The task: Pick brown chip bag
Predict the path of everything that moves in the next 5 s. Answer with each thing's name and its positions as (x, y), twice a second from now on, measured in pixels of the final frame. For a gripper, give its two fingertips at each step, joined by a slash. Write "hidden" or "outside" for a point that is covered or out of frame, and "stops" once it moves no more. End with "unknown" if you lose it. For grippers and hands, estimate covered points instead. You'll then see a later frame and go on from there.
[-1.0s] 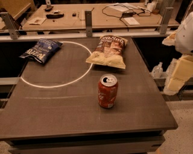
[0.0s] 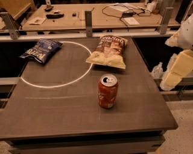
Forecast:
robot gripper with yellow fingers: (165, 87)/(167, 43) (161, 79)/(173, 50) (160, 74)/(174, 59) (156, 74)/(168, 64) (153, 71)/(162, 69) (150, 68)/(157, 73) (140, 69)/(148, 73) (123, 75)/(134, 72) (102, 85)/(115, 76) (101, 68)/(111, 68) (106, 59)/(113, 60)

